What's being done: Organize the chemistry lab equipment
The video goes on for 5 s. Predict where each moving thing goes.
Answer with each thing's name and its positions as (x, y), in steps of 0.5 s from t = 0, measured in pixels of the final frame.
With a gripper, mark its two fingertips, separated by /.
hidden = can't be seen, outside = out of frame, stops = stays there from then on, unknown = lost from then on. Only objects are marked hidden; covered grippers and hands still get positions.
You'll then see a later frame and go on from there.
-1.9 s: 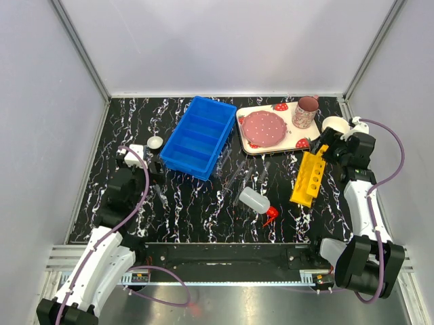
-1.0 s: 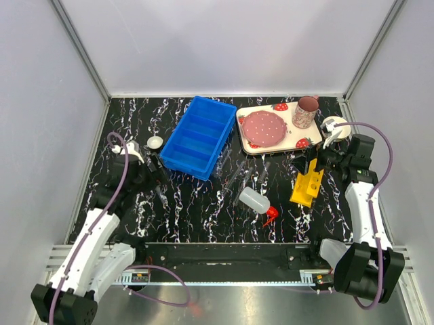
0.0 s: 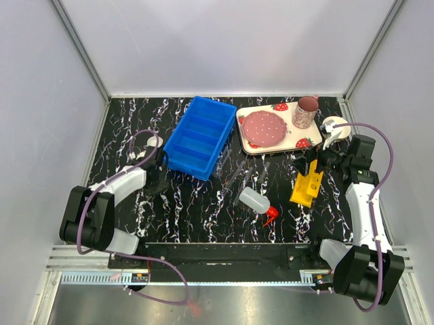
large glass test tube: (159, 192) (160, 190) (165, 186) (189, 171) (225, 164) (239, 167) (242, 169) (251, 164) (297, 145) (320, 139) (319, 138)
robot's left gripper: (158, 194)/(163, 191) (160, 192)/(163, 191) (162, 186)/(165, 185) (192, 181)/(195, 181) (228, 172)/(231, 173) (238, 173)/(241, 174) (242, 173)/(245, 174) (235, 169)/(251, 175) (194, 159)/(215, 170) (181, 174)/(202, 187) (178, 174)/(199, 186)
robot's right gripper: (291, 162)/(307, 153) (290, 163)/(307, 154) (288, 166)/(302, 156) (264, 165)/(270, 151) (245, 157)/(250, 154) (238, 155)/(244, 156) (240, 152)/(243, 152) (246, 149)/(247, 148) (300, 132)/(304, 131) (322, 124)/(326, 124) (322, 120)/(327, 120)

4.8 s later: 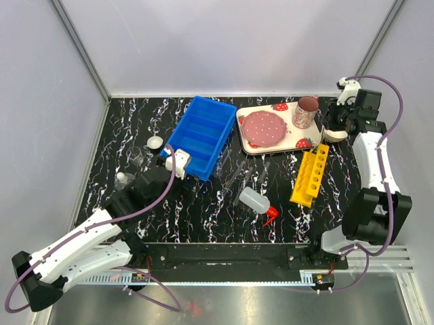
large glass test tube: (319, 138) (319, 138) (318, 139) (313, 147) (311, 151) stops
robot's left gripper: (178, 174)/(200, 186) (178, 175)/(200, 187) (178, 175)/(200, 187) (178, 175)/(200, 187) (181, 175)/(201, 188) (205, 181)/(223, 192) (239, 172)/(254, 179) (258, 172)/(269, 177) (260, 175)/(268, 179) (261, 176)/(266, 179) (262, 177)/(266, 179)
robot's right gripper: (322, 121)/(327, 121) (320, 121)/(324, 121) (318, 123)/(323, 123) (312, 134)/(316, 133) (304, 135)/(323, 130) (301, 138)/(322, 128) (289, 162)/(305, 152) (289, 162)/(305, 152) (289, 161)/(305, 152) (291, 161)/(307, 152) (293, 160)/(309, 152)

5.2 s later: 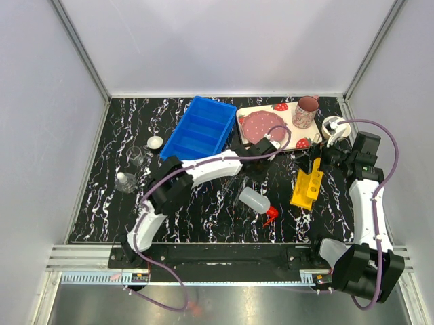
short glass test tube: (261, 171) (259, 167) (266, 171) (267, 171) (270, 169) (292, 163) (309, 149) (311, 151) (309, 155) (308, 160) (307, 161)
robot's left gripper: (258, 178)/(261, 180) (253, 176)/(257, 178) (262, 178)/(265, 181) (263, 178)/(266, 180) (256, 177)/(266, 184) (221, 175)/(239, 185) (197, 189)/(215, 196) (196, 193)/(214, 199) (197, 193)/(215, 199) (199, 195)/(217, 201) (212, 193)/(229, 200)
robot's right gripper: (293, 160)/(309, 152) (289, 158)/(299, 152) (266, 166)/(273, 165) (265, 167)/(269, 167) (268, 165)/(270, 165) (294, 157)/(298, 156) (310, 144)/(315, 143) (312, 148)/(317, 147) (310, 151)/(315, 150) (305, 157)/(316, 155) (303, 156)/(323, 149)

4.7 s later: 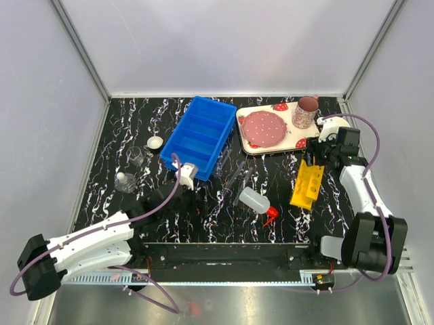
long glass test tube: (243, 186) (243, 186) (243, 186) hidden hidden hidden (248, 173) (258, 171) (268, 173) (271, 176) (275, 175)
robot's left gripper: (200, 196)/(218, 202) (218, 192)/(233, 199) (227, 197)/(240, 205) (232, 199)/(243, 207) (236, 196)/(244, 203) (238, 194)/(241, 197) (237, 187)/(240, 189) (242, 184)/(245, 186) (259, 187)/(262, 190) (263, 189)/(266, 191) (262, 189)/(266, 192)
robot's right gripper: (304, 157)/(319, 154) (298, 158)/(317, 150) (295, 162)/(313, 153) (296, 162)/(314, 153) (296, 162)/(315, 153) (298, 161)/(316, 153) (292, 170)/(308, 159) (282, 168)/(291, 160) (273, 160)/(283, 161) (273, 161)/(279, 163) (276, 161)/(278, 162)

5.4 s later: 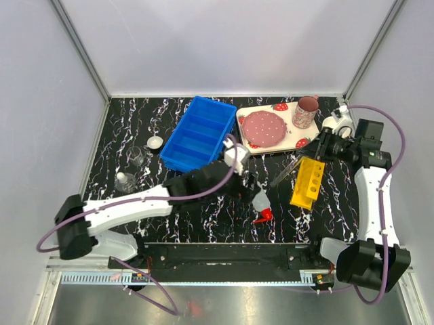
long glass test tube: (289, 169) (314, 151) (316, 150) (315, 151) (311, 156) (308, 161) stops
long glass test tube: hidden (234, 177) (234, 177) (234, 177) (234, 177) (234, 177) hidden hidden hidden (248, 175) (261, 181)
robot's left gripper: (240, 174)/(260, 187) (193, 181)/(213, 187) (192, 189)/(211, 195) (193, 189)/(212, 195) (200, 192)/(219, 198) (220, 182)/(236, 188) (227, 185)/(236, 190) (227, 187)/(232, 191) (226, 189)/(228, 191) (232, 190)/(235, 192) (250, 199)/(252, 201)
robot's right gripper: (297, 151)/(300, 152) (322, 137)/(326, 137) (324, 136)/(328, 136) (322, 137)/(327, 137) (315, 144)/(319, 144) (306, 147)/(326, 144) (295, 156)/(311, 148) (293, 158)/(308, 148) (293, 161)/(306, 150) (282, 169)/(290, 157) (269, 174)/(277, 170)

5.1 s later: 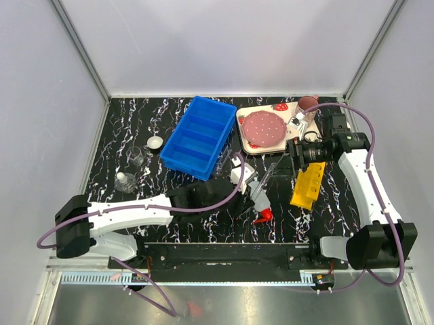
long glass test tube: (263, 182) (265, 186) (266, 186) (276, 182) (294, 173) (308, 162) (311, 158) (311, 159) (309, 162) (306, 167) (306, 167)
robot's left gripper: (251, 200)/(254, 202) (253, 203)/(256, 206) (256, 201)/(258, 204) (249, 193)/(263, 205) (199, 179)/(219, 186) (188, 192)/(207, 196) (189, 193)/(208, 197) (190, 193)/(208, 197) (190, 194)/(209, 199) (202, 183)/(221, 190) (220, 176)/(232, 182)
robot's right gripper: (269, 174)/(277, 170) (270, 174)/(274, 173) (269, 175)/(271, 174) (273, 172)/(275, 171) (304, 161)/(308, 160) (316, 150)/(320, 150) (320, 146)/(324, 145) (318, 148)/(323, 148) (315, 153)/(320, 153) (305, 157)/(318, 154) (293, 165)/(310, 155)

